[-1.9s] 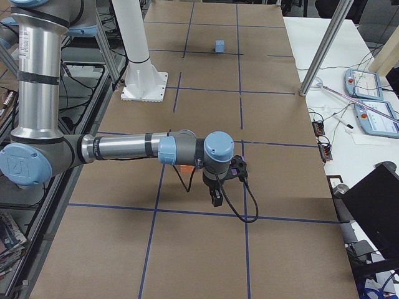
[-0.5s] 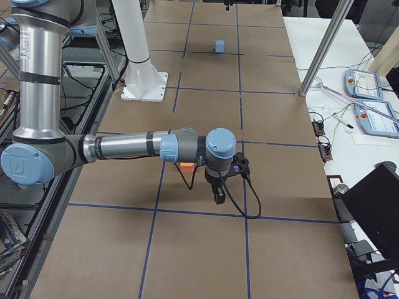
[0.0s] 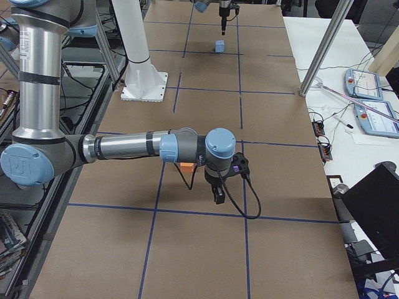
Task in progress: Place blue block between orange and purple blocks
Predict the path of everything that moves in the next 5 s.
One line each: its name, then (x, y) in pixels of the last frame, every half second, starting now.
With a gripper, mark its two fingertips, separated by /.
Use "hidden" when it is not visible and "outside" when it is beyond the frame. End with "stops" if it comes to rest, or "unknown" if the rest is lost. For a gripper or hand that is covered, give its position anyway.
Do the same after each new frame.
light blue block: (219, 46) (219, 46) (219, 46) (220, 52) (221, 62) (221, 74) (219, 84) stops
robot's left gripper: (222, 32)/(222, 37) (219, 43)/(219, 49) (218, 47)/(218, 54) (222, 52)/(221, 56) (225, 62)/(224, 65) (219, 82)/(219, 86) (219, 83)/(220, 90) (229, 63)/(229, 70) (244, 29)/(242, 36) (239, 5)/(237, 11) outside/(225, 2)
robot's right gripper: (211, 178)/(217, 200) (211, 179)/(217, 200) (211, 179)/(217, 200) (210, 179)/(216, 201) (210, 180)/(216, 201) (210, 180)/(215, 201) (210, 180)/(216, 201) (220, 171)/(226, 192) (233, 151)/(239, 170) (239, 117)/(243, 132) (225, 87)/(227, 99)

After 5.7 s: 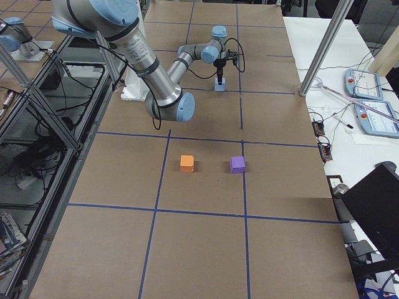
light blue block: (219, 84) (219, 84) (221, 84) (224, 90) (223, 112) (218, 133) (214, 152) (213, 157) (213, 160) stops
robot's right gripper: (220, 76)/(220, 85) (219, 79)/(219, 88) (219, 83)/(219, 90) (224, 88)/(224, 94) (221, 112)/(222, 119) (215, 138)/(215, 145) (213, 150)/(213, 158) (214, 157)/(214, 165) (218, 150)/(218, 165) (226, 161)/(228, 179) (221, 176)/(224, 197)

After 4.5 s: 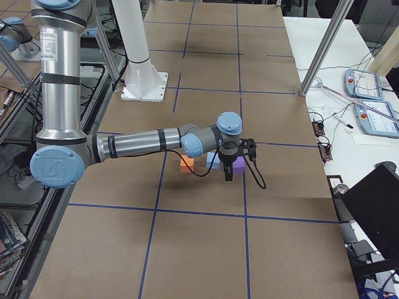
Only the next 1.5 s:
robot's right gripper: (226, 162)/(228, 179) (220, 176)/(223, 197) (216, 180)/(219, 202) (216, 180)/(219, 201)

